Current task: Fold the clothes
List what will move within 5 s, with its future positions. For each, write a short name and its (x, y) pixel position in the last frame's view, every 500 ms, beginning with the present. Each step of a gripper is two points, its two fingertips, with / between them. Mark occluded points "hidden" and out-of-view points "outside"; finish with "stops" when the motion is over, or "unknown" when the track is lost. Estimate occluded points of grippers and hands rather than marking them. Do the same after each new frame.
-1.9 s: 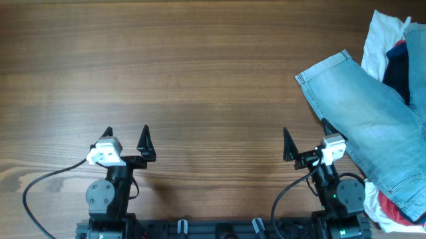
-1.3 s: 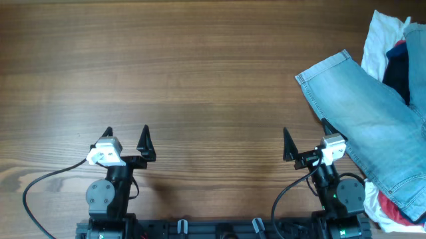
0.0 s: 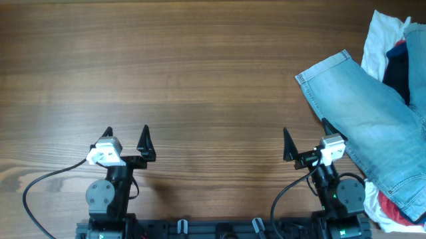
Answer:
light blue denim shorts: (381, 125) (381, 125) (381, 125) (381, 125) (381, 125) (385, 127) (337, 122) (289, 116) (261, 113) stops
robot's left gripper: (112, 127)/(145, 126) (119, 133)/(151, 132) (111, 131)/(146, 125) (117, 130)/(151, 123) (118, 130)/(152, 123) (118, 128)/(152, 121) (118, 127)/(152, 120) (118, 127)/(152, 120) (118, 127)/(152, 119) (146, 138)/(174, 126) (195, 161)/(222, 146)
robot's right gripper: (286, 129)/(321, 119) (289, 131)/(323, 123) (294, 118)/(331, 112) (296, 90)/(330, 89) (301, 95)/(330, 96) (330, 101)/(331, 101) (347, 58)/(347, 58) (237, 51)/(240, 49) (241, 65)/(271, 65) (330, 79)/(364, 93) (338, 84)/(373, 100)

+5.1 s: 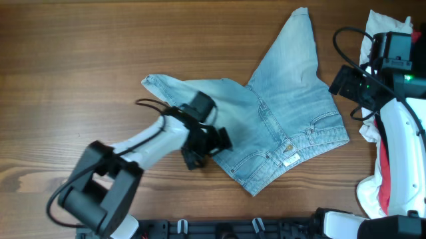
light blue denim shorts: (261, 113) (261, 113) (234, 112) (191, 111) (183, 110) (175, 110) (165, 108) (157, 104) (151, 98) (150, 98) (159, 98)
robot's left gripper: (204, 165)/(231, 150) (237, 177)/(247, 172) (210, 174)/(211, 173) (87, 145)/(95, 118) (149, 150)/(168, 132) (191, 174)/(221, 165) (195, 184)/(203, 185) (156, 179)/(156, 179) (142, 173)/(142, 172) (142, 172)/(142, 172) (138, 166)/(138, 166)
robot's right gripper: (338, 85)/(373, 100) (338, 86)/(373, 102) (338, 86)/(373, 102) (335, 86)/(370, 101) (322, 85)/(355, 97) (321, 85)/(355, 97) (321, 86)/(355, 97) (302, 89)/(328, 98) (258, 99)/(276, 106) (259, 90)/(266, 95) (267, 89)/(268, 90)

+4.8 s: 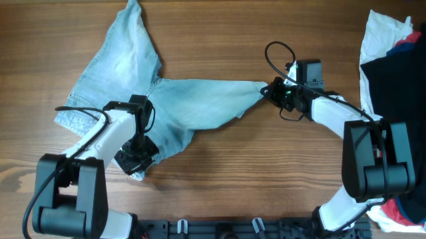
light blue denim shorts: (150, 98) (171, 98) (192, 97) (213, 96) (234, 35) (243, 33) (216, 78) (225, 68) (228, 106) (228, 114) (229, 122)
robot's left gripper: (142, 172)/(142, 172) (123, 114)/(123, 114) (84, 107)/(85, 107) (105, 76)/(105, 76) outside (129, 32)/(129, 32) (137, 95)/(137, 95) (151, 101)/(151, 101) (173, 165)/(174, 165) (158, 173)/(171, 175) (159, 126)/(164, 126)
robot's right gripper: (263, 91)/(263, 91) (316, 48)/(317, 49) (403, 70)/(403, 70) (353, 44)/(353, 44) outside (355, 19)/(356, 19) (324, 78)/(325, 78) (342, 47)/(342, 47) (336, 115)/(336, 116) (337, 129)/(341, 130) (330, 114)/(342, 117)

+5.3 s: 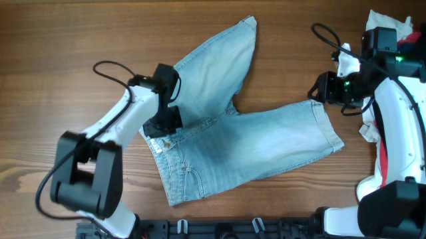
light blue denim shorts: (230, 126) (214, 125) (188, 123) (188, 123) (192, 121) (220, 113) stops
robot's left gripper: (167, 135)/(170, 134) (150, 129)/(153, 127) (123, 115)/(127, 114) (125, 118)/(129, 116) (125, 119)/(129, 117) stops
robot's right gripper: (310, 95)/(326, 99) (297, 78)/(314, 80) (245, 66)/(259, 64) (217, 73)/(231, 70) (214, 78)/(215, 78) (231, 40)/(246, 36) (281, 70)/(290, 72) (248, 61)/(264, 60) (244, 54)/(260, 53) (256, 49)/(256, 49) (301, 45)/(307, 46)

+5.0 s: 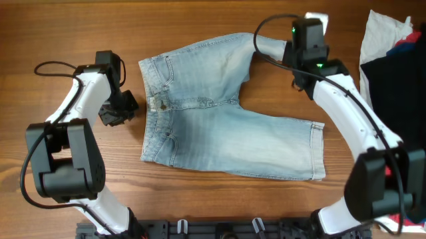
light blue denim shorts: (222, 111) (223, 111) (227, 110) (241, 108) (241, 108) (239, 109) (230, 110) (221, 112) (218, 114) (215, 116) (215, 117)
robot's left gripper: (125, 122)/(129, 120) (125, 122)/(129, 121) (125, 122)/(129, 121) (125, 123)/(129, 121) (172, 83)/(174, 82) (184, 89)/(185, 89) (161, 94)/(161, 94) stops
robot's right gripper: (298, 48)/(305, 49) (266, 54)/(288, 53) (287, 57)/(287, 57) (289, 68)/(320, 56) (298, 82)/(329, 90) (303, 76)/(330, 89) (285, 61)/(305, 73) (274, 71)/(274, 71) (238, 66)/(247, 64) (222, 68)/(231, 63) (236, 64)/(256, 56)

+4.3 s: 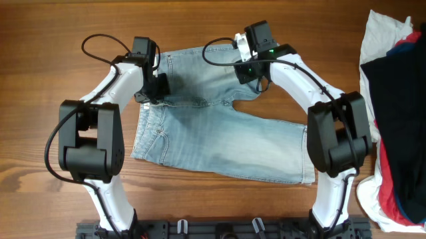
light blue denim shorts: (216, 116) (215, 116) (215, 117) (216, 116) (220, 114) (224, 112) stops
robot's left gripper: (161, 97)/(161, 97) (161, 98)/(161, 98) (161, 98)/(161, 98) (161, 98)/(161, 98) (161, 98)/(161, 98) (161, 99)/(162, 99) (135, 113)/(149, 109) (143, 149)/(156, 143) (149, 176)/(157, 167) (143, 175)/(153, 163) (150, 166)/(150, 166)
robot's right gripper: (237, 72)/(246, 68) (220, 81)/(234, 71) (227, 52)/(244, 44) (225, 61)/(240, 56) (274, 49)/(274, 50) (309, 85)/(321, 89) (313, 93)/(327, 98) (298, 141)/(315, 150) (286, 146)/(314, 163) (286, 146)/(313, 165) (284, 155)/(307, 179)

